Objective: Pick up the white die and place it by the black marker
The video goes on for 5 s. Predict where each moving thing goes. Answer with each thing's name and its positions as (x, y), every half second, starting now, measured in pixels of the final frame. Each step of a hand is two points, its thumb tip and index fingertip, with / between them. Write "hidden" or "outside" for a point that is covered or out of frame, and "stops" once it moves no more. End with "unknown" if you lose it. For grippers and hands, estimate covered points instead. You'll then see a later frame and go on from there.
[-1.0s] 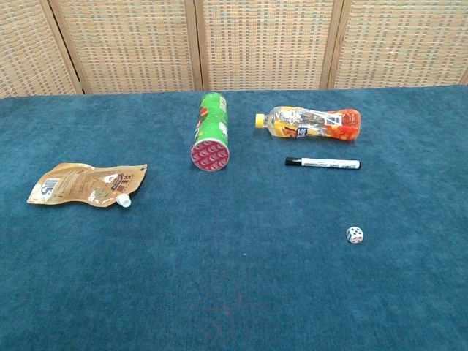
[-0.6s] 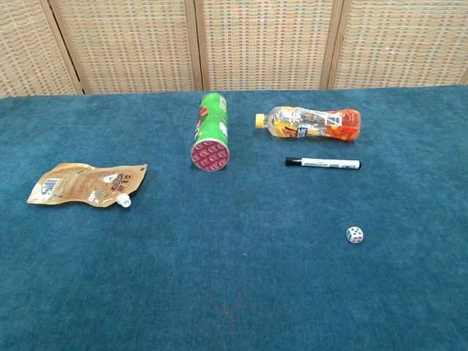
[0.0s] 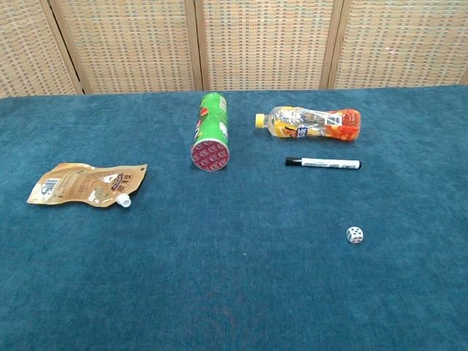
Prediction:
white die: (355, 235) (355, 235) (355, 235) (355, 235) (355, 235) (355, 235) (355, 235) (355, 235) (355, 235) (355, 235) (354, 220)
robot hand: outside outside outside (464, 222)/(436, 167) (414, 228)/(392, 188) (365, 237)/(350, 208) (359, 241)/(345, 215) (362, 241)/(350, 217) (361, 246)/(352, 224) (360, 244)/(355, 226) (359, 226)/(354, 211)

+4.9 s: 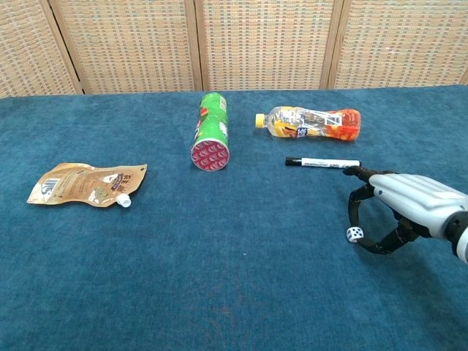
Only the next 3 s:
white die: (355, 234) (353, 164) (354, 114) (336, 163) (300, 178) (292, 178) (292, 178)
robot hand: (359, 240)/(355, 225) (357, 170)/(354, 154) (357, 119)/(354, 104) (359, 126)/(350, 101) (365, 138)/(354, 108) (419, 178)/(397, 128) outside

